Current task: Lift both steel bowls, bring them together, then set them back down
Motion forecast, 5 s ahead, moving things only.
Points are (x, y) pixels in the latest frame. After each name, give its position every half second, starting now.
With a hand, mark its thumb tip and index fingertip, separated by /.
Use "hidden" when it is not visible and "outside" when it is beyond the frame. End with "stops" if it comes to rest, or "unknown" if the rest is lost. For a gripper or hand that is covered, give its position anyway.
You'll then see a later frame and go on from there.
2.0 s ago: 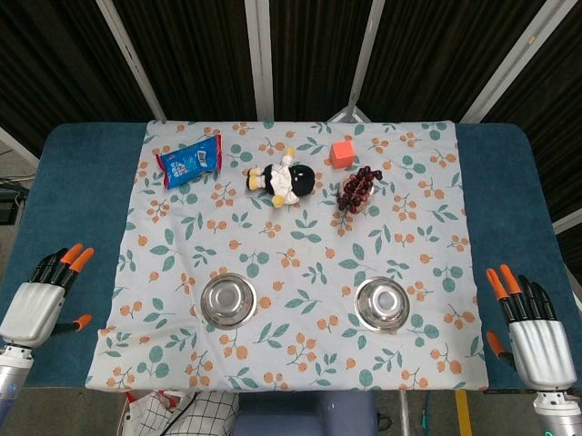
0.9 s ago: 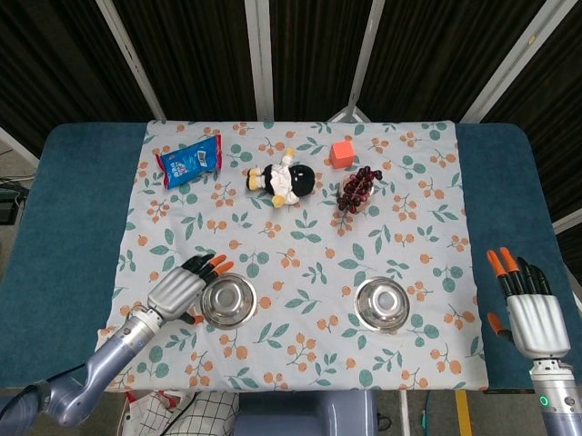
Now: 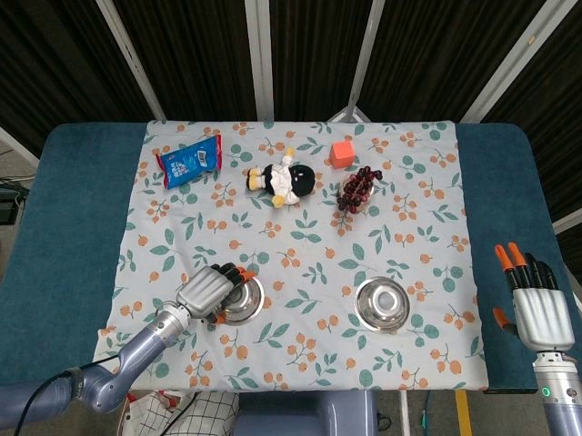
steel bowl: (237, 298) (236, 291) (224, 246) (200, 217) (197, 212) (200, 215) (201, 216) (201, 216) (206, 217) (225, 223) (251, 231)
steel bowl: (382, 304) (382, 304) (382, 304) (382, 304) (381, 305) (380, 306) (379, 308) (377, 305) (370, 288) (368, 259) (372, 225)
left robot hand: (224, 319)/(254, 273) (224, 311)/(251, 268) (216, 273)/(233, 220) (195, 245)/(207, 189) (193, 240)/(205, 185) (195, 241)/(208, 187) (196, 243)/(209, 188) (196, 243)/(209, 189) (201, 244)/(213, 189) (221, 254)/(231, 193) (245, 262)/(258, 199)
right robot hand: (495, 309)/(497, 245) (495, 310)/(497, 247) (470, 303)/(465, 243) (405, 324)/(382, 265) (383, 330)/(356, 275) (382, 331)/(356, 277) (383, 332)/(359, 279) (384, 329)/(360, 277) (375, 313)/(358, 259) (368, 287)/(362, 228) (367, 251)/(366, 194)

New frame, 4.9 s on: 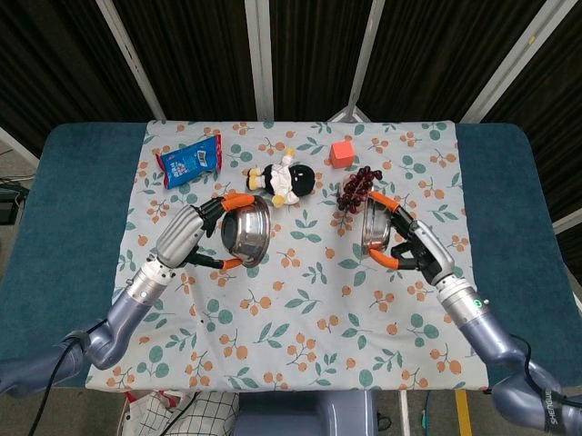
steel bowl: (246, 231) (267, 231) (280, 234) (292, 237) (298, 241) (298, 247) (300, 247) (304, 250) (299, 253) (286, 263) (256, 285)
steel bowl: (376, 225) (352, 224) (337, 233) (323, 245) (321, 248) (332, 239) (330, 245) (327, 248) (348, 233) (378, 232) (407, 260)
left robot hand: (241, 262)/(254, 199) (262, 263)/(275, 199) (273, 265)/(288, 202) (284, 266)/(300, 204) (290, 269)/(308, 208) (288, 274)/(309, 215) (289, 274)/(311, 216) (292, 275)/(316, 218) (287, 280)/(312, 222) (272, 289)/(300, 233) (239, 308)/(271, 258)
right robot hand: (370, 252)/(371, 193) (353, 248)/(346, 194) (338, 256)/(330, 203) (324, 266)/(320, 213) (322, 269)/(326, 217) (332, 264)/(335, 213) (332, 269)/(334, 217) (329, 273)/(333, 220) (350, 258)/(357, 206) (379, 259)/(373, 200) (416, 285)/(393, 233)

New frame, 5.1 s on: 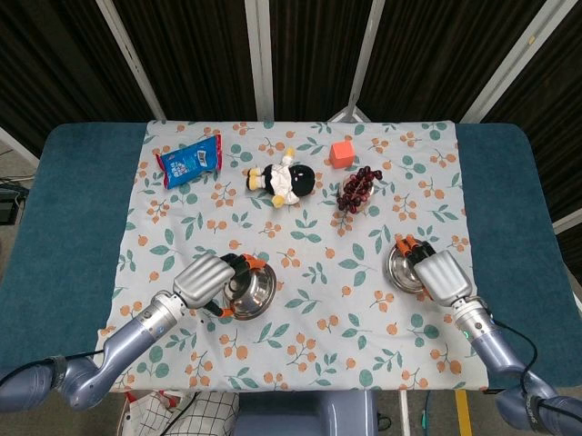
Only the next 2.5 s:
steel bowl: (249, 290) (229, 296) (229, 291) stops
steel bowl: (413, 267) (400, 275) (386, 282) (380, 284) (374, 287) (369, 289)
left robot hand: (232, 312)/(265, 263) (213, 317)/(246, 270) (203, 313)/(237, 261) (162, 320)/(184, 262) (121, 327)/(130, 263) (88, 332)/(86, 264)
right robot hand: (424, 292)/(397, 242) (406, 295)/(383, 252) (406, 307)/(377, 259) (433, 314)/(416, 261) (461, 320)/(455, 262) (483, 325)/(486, 263)

